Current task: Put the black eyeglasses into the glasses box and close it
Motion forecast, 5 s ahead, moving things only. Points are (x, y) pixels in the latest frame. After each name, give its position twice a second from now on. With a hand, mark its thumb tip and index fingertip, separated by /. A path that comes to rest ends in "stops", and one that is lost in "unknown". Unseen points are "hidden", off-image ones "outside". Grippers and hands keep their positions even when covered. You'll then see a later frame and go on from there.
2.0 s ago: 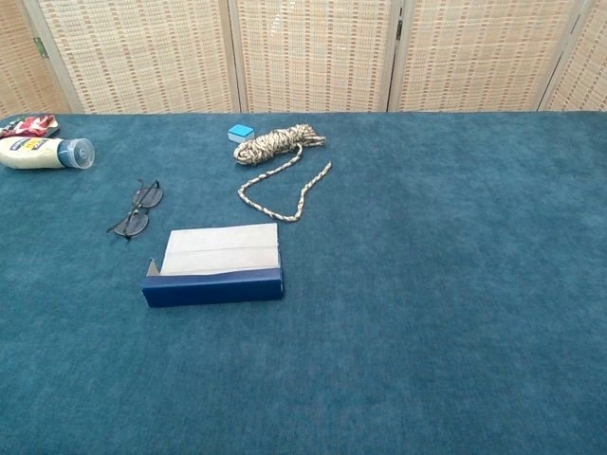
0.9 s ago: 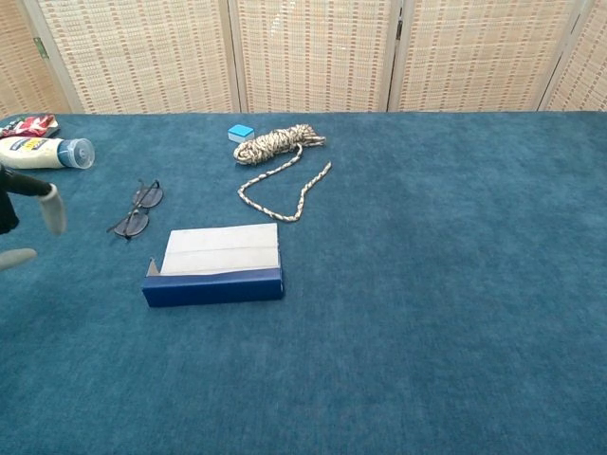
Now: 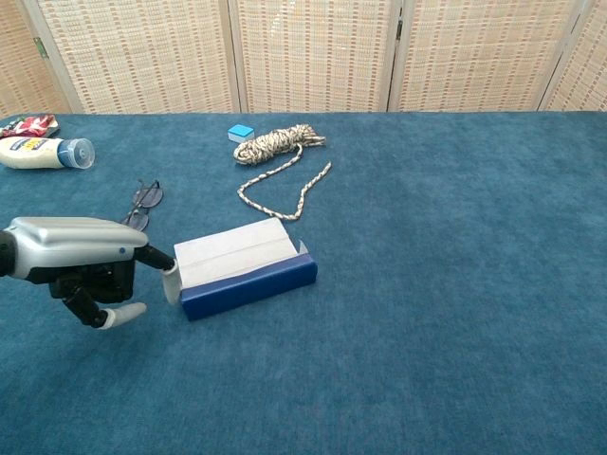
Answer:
blue glasses box: (242, 268) (260, 271) (260, 271) (260, 271) (254, 270) (230, 253) (220, 250) (219, 250) (226, 256) (241, 259) (245, 260)
silver robot hand: (144, 307)/(174, 302) (190, 278)/(227, 271) (274, 248)/(321, 252) (304, 259)/(346, 266) (301, 251)/(334, 261) (257, 202)/(283, 206) (224, 184)/(248, 189) (195, 209)/(232, 215) (223, 254)/(259, 263) (254, 234)/(281, 247) (252, 188)/(285, 190)

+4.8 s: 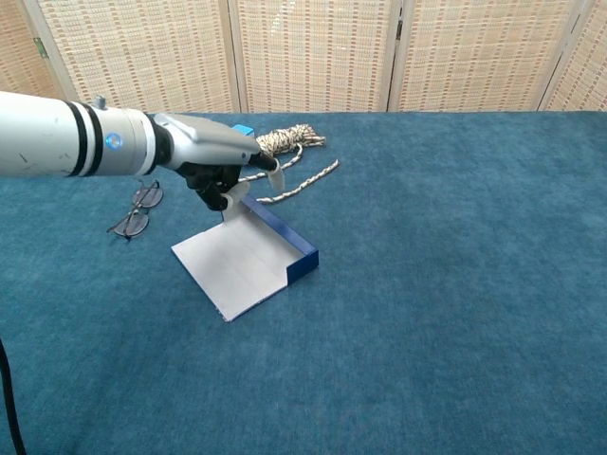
blue glasses box: (245, 260) (244, 260) (234, 264) stops
black eyeglasses: (138, 209) (138, 209) (138, 209) (138, 209) (138, 209) (138, 209) (138, 209) (116, 215) (96, 211) (90, 209) (90, 209)
silver robot hand: (248, 185)/(280, 190) (257, 195)/(290, 193) (221, 203)/(240, 206) (166, 190)/(190, 174) (124, 197)/(141, 178) (136, 187)/(123, 176) (151, 208)/(154, 191) (120, 229)/(120, 216) (102, 215)/(107, 203) (98, 201)/(107, 186) (97, 207)/(106, 192)

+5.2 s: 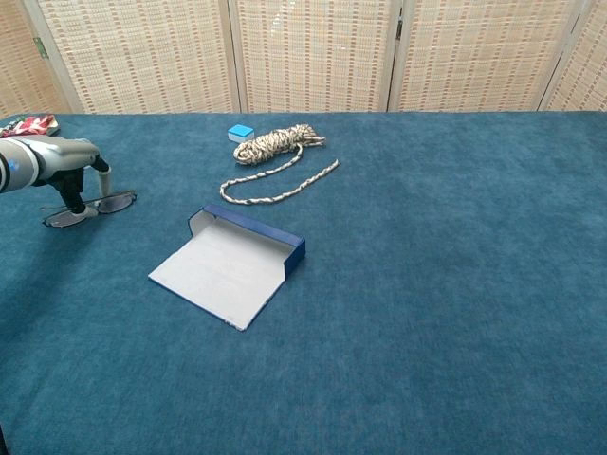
black eyeglasses: (90, 209) (87, 211) (87, 213) (85, 211) (85, 207) (101, 191) (154, 197) (211, 241) (219, 258) (215, 262) (215, 262)
silver robot hand: (96, 212)/(104, 197) (98, 217)/(103, 203) (98, 216)/(99, 205) (94, 206)/(93, 200) (92, 201)/(90, 196) (97, 185)/(98, 180) (149, 188)/(151, 183) (205, 227)/(208, 222) (211, 238)/(246, 217) (199, 237)/(252, 192) (180, 254)/(232, 200)

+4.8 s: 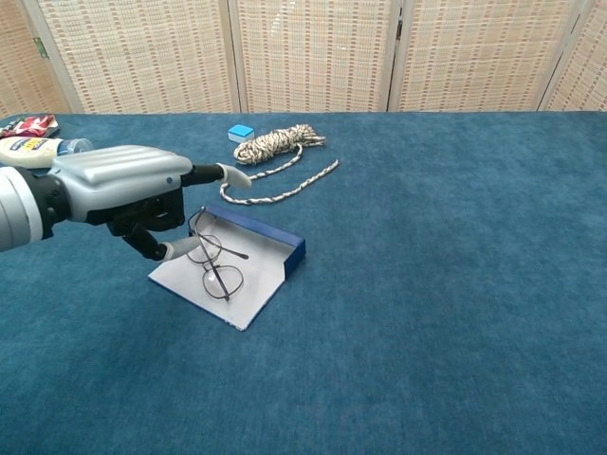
black eyeglasses: (215, 262) (215, 262) (215, 263) (215, 264) (212, 261) (211, 261) (223, 258) (235, 249) (235, 242) stops
silver robot hand: (198, 241)/(249, 186) (155, 274)/(210, 222) (160, 299)/(217, 249) (158, 307)/(214, 254) (155, 297)/(208, 244) (125, 296)/(182, 243) (150, 303)/(208, 256) (176, 293)/(230, 248) (169, 279)/(221, 238) (149, 277)/(199, 236) (148, 258)/(194, 218)

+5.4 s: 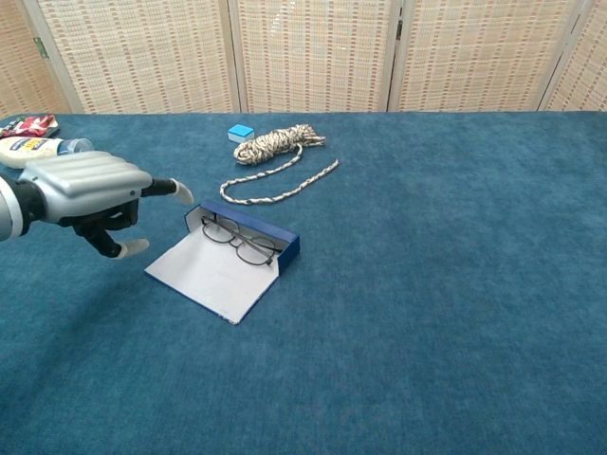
blue glasses box: (226, 259) (226, 259) (226, 259) (226, 259) (226, 259) (228, 257) (235, 249) (243, 237) (244, 236) (243, 234) (216, 234)
black eyeglasses: (240, 242) (240, 242) (240, 242) (240, 242) (240, 242) (241, 240) (244, 236) (247, 232) (247, 232) (245, 228) (220, 232)
silver robot hand: (147, 243)/(191, 203) (147, 275)/(195, 221) (165, 299)/(208, 249) (183, 304)/(224, 256) (193, 306)/(232, 259) (198, 303)/(234, 256) (205, 289)/(238, 240) (215, 264)/(242, 216) (223, 252)/(237, 225) (223, 246)/(225, 237) (191, 246)/(192, 240)

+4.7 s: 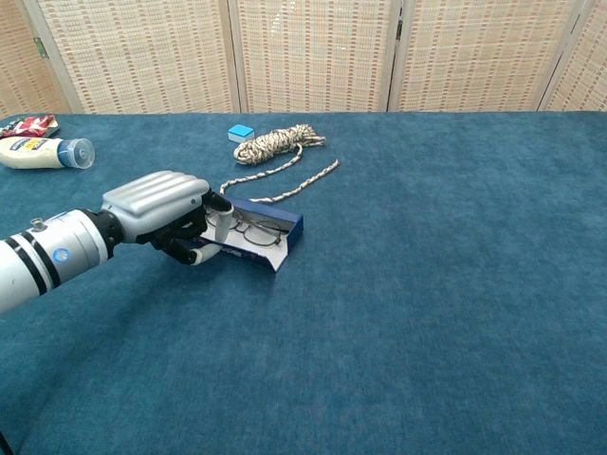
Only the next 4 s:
blue glasses box: (243, 232) (207, 236) (206, 234) (220, 219) stops
black eyeglasses: (245, 226) (211, 234) (213, 230) (226, 218) hidden hidden hidden hidden hidden
silver robot hand: (220, 246)/(220, 241) (182, 245)/(183, 238) (192, 231)/(194, 222) (218, 205)/(223, 194) (223, 195)/(246, 173) (214, 202)/(247, 173) (202, 219)/(234, 190) (201, 224)/(227, 198) (181, 210)/(211, 168)

